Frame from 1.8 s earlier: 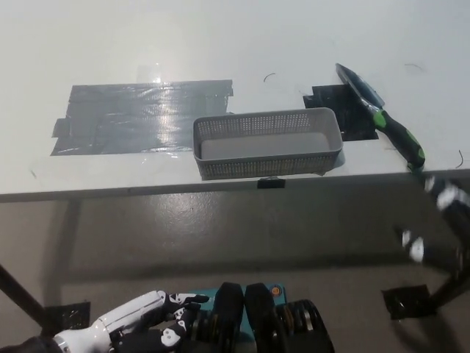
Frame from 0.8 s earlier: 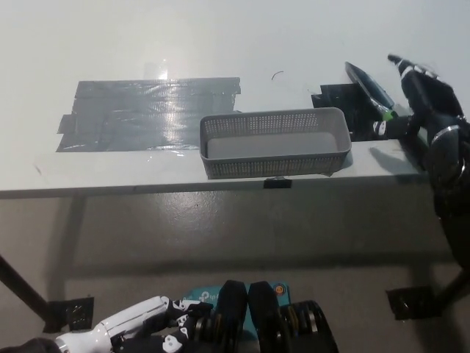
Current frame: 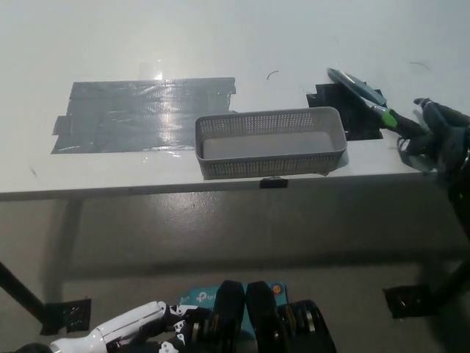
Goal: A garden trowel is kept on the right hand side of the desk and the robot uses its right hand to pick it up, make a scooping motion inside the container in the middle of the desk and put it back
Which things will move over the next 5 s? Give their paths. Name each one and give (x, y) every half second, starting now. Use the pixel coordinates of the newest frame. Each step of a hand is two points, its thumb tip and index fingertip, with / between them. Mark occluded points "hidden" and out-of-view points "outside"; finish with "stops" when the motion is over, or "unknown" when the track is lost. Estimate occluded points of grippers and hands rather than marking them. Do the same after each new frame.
garden trowel with black and green handle: (383, 110) (381, 112) (379, 112) (382, 111) (387, 110) (389, 110) (412, 104) (431, 86) (412, 64) (410, 80) (408, 87)
left robot hand: (190, 322)/(211, 313) (190, 316)/(211, 307) (190, 311)/(211, 302) (193, 308)/(213, 300) (194, 308)/(216, 300) (196, 310)/(218, 302) (196, 311)/(218, 304) (193, 312)/(216, 305) (190, 313)/(212, 306) (186, 311)/(209, 305) (186, 308)/(209, 300)
right robot hand: (400, 140)/(414, 101) (397, 142)/(408, 110) (394, 142)/(402, 116) (397, 137)/(399, 114) (401, 135)/(398, 110) (401, 136)/(398, 109) (427, 129)/(420, 106) (451, 110)/(442, 88) (446, 90)/(431, 64) (454, 101)/(436, 75) (457, 100)/(434, 77)

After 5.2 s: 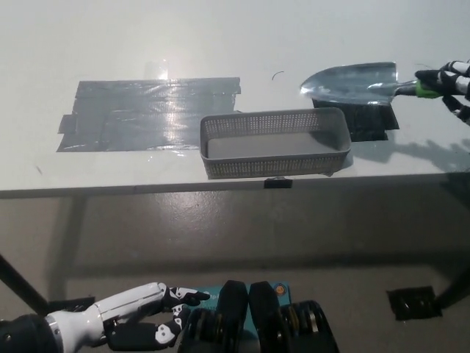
garden trowel with black and green handle: (393, 86) (407, 94) (399, 108) (401, 98) (397, 98) (396, 109) (367, 127) (341, 132) (284, 141) (278, 143) (322, 61)
left robot hand: (187, 306)/(210, 296) (189, 302)/(212, 291) (191, 301)/(214, 290) (192, 300)/(215, 290) (193, 296)/(216, 287) (194, 293)/(218, 283) (203, 295)/(226, 286) (212, 296)/(235, 287) (218, 304)/(239, 294) (218, 309)/(238, 299) (211, 312)/(231, 302)
right robot hand: (446, 96)/(415, 74) (460, 99)/(428, 81) (452, 108)/(419, 92) (453, 99)/(421, 82) (445, 100)/(414, 83) (443, 109)/(413, 93) (409, 126)/(379, 111) (378, 132)/(350, 116) (317, 147)/(288, 128) (313, 154)/(285, 131) (375, 60)/(349, 42)

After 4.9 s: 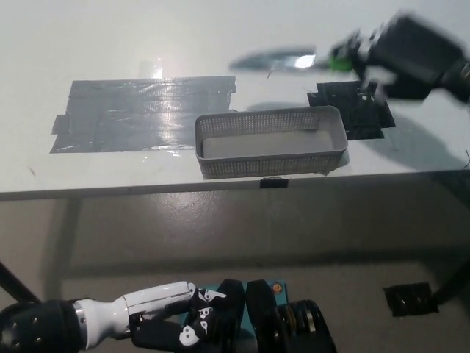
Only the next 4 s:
garden trowel with black and green handle: (322, 61) hidden (392, 115) (353, 119) stops
left robot hand: (212, 311)/(232, 302) (206, 316)/(225, 306) (198, 320)/(217, 310) (195, 329)/(214, 319) (193, 332)/(212, 321) (192, 333)/(211, 323) (191, 335)/(210, 325) (188, 330)/(207, 319) (188, 323)/(207, 313)
right robot hand: (360, 75)/(332, 53) (436, 0)/(415, 0) (424, 125)/(408, 107) (377, 145)/(371, 115) (382, 143)/(382, 120) (387, 160)/(392, 106) (402, 222)/(409, 161) (418, 291)/(428, 249) (423, 299)/(434, 259)

